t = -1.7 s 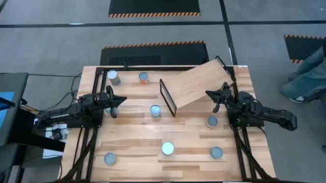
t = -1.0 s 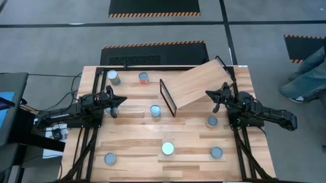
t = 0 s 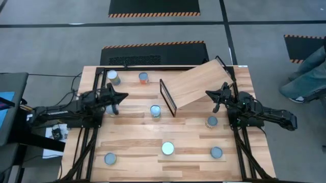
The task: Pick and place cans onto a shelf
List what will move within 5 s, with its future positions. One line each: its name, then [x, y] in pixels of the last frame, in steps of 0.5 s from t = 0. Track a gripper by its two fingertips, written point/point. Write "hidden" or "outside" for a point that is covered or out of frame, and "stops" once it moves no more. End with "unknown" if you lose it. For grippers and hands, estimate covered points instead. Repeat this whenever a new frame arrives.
tall can with white lid and teal-yellow label: [114, 78] [114, 78] [114, 78] [114, 78] [114, 78] [114, 78] [118, 77] [137, 75] [155, 73] [170, 72] [171, 73]
robot's left gripper: [129, 94]/[129, 94] [129, 83]/[129, 83] [121, 77]/[122, 78] [115, 73]/[118, 76] [114, 74]/[117, 77] [113, 76]/[116, 79] [115, 78]/[115, 78] [127, 63]/[127, 63] [154, 62]/[154, 62] [166, 74]/[166, 74] [169, 76]/[169, 76]

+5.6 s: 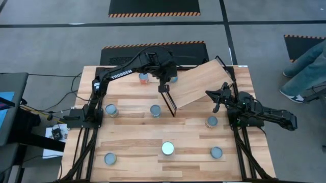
robot's left gripper: [170, 79]/[170, 79] [169, 79]/[169, 79] [170, 79]/[170, 80] [170, 78]/[170, 81] [158, 88]/[158, 89] [143, 91]/[143, 91] [146, 94]/[146, 94] [147, 87]/[147, 88] stops
robot's right gripper: [205, 92]/[205, 91] [205, 92]/[205, 91] [205, 92]/[205, 91] [205, 92]/[205, 91] [205, 92]/[205, 91] [205, 92]/[205, 91] [205, 92]/[206, 91] [206, 98]/[206, 98] [203, 113]/[203, 113] [210, 126]/[212, 124] [209, 126]/[212, 123]

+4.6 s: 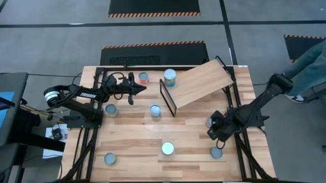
can with brown patterned label: [211, 122] [211, 122] [211, 122] hidden hidden hidden hidden hidden [183, 74] stops
robot's right gripper: [209, 127]/[212, 125] [209, 125]/[212, 122] [209, 124]/[210, 122] [205, 126]/[205, 126] [192, 108]/[192, 107] [186, 80]/[186, 80] [183, 79]/[183, 78] [183, 79]/[183, 77] [183, 79]/[183, 73] [184, 88]/[184, 88] [176, 113]/[176, 112]

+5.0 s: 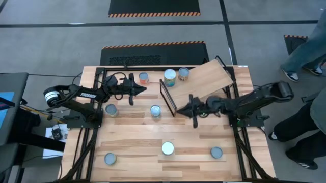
robot's left gripper: [147, 89]/[147, 89] [147, 101]/[147, 101] [147, 106]/[147, 106] [148, 110]/[148, 110] [148, 112]/[148, 113] [148, 113]/[148, 113] [149, 112]/[149, 112] [149, 107]/[149, 107] stops
robot's right gripper: [176, 113]/[176, 112] [187, 135]/[188, 134] [210, 160]/[212, 158] [213, 161]/[218, 158] [211, 155]/[215, 152] [211, 153]/[213, 151] [204, 144]/[204, 144] [199, 102]/[199, 102] [199, 80]/[199, 80] [196, 76]/[196, 76] [196, 76]/[196, 75]

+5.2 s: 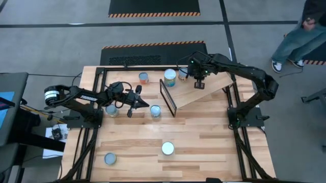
silver-top can with pale green label: [155, 111] [155, 111] [155, 111] [155, 111] [155, 111] [156, 112] [156, 115] [156, 123] [167, 126] [180, 128] [182, 131]
robot's left gripper: [149, 106]/[149, 106] [149, 106]/[149, 106] [149, 106]/[149, 106] [150, 106]/[150, 106] [154, 111]/[154, 112] [154, 112]/[153, 115] [153, 115]/[153, 116] [152, 125]/[152, 125] [164, 130]/[164, 130] [181, 131]/[181, 131] [182, 134]/[182, 134]
robot's right gripper: [195, 77]/[195, 76] [195, 76]/[195, 74] [196, 76]/[196, 72] [198, 76]/[198, 76] [194, 92]/[194, 92] [193, 98]/[193, 98] [192, 101]/[192, 100] [184, 111]/[184, 109] [189, 129]/[189, 125] [197, 129]/[197, 128] [198, 129]/[198, 129]

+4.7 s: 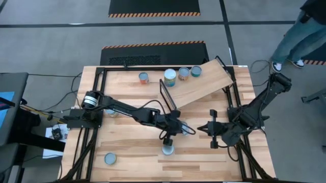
silver-top can with pale green label: [183, 129] [181, 133] [183, 133] [185, 133] [185, 133] [185, 132] [185, 130] hidden hidden [212, 61] [208, 65]
robot's left gripper: [182, 132]/[182, 132] [181, 136]/[181, 136] [182, 135]/[182, 135] [180, 132]/[179, 135] [167, 131]/[167, 131] [153, 122]/[153, 122] [152, 116]/[152, 116] [151, 103]/[151, 103] [149, 92]/[149, 92] stops
robot's right gripper: [198, 129]/[198, 129] [197, 129]/[197, 129] [197, 130]/[197, 129] [197, 130]/[197, 128] [190, 136]/[190, 133] [185, 140]/[185, 132] [183, 135]/[183, 133] [185, 121]/[185, 121] [206, 64]/[207, 63] [207, 58]/[208, 58] [206, 61]/[206, 61]

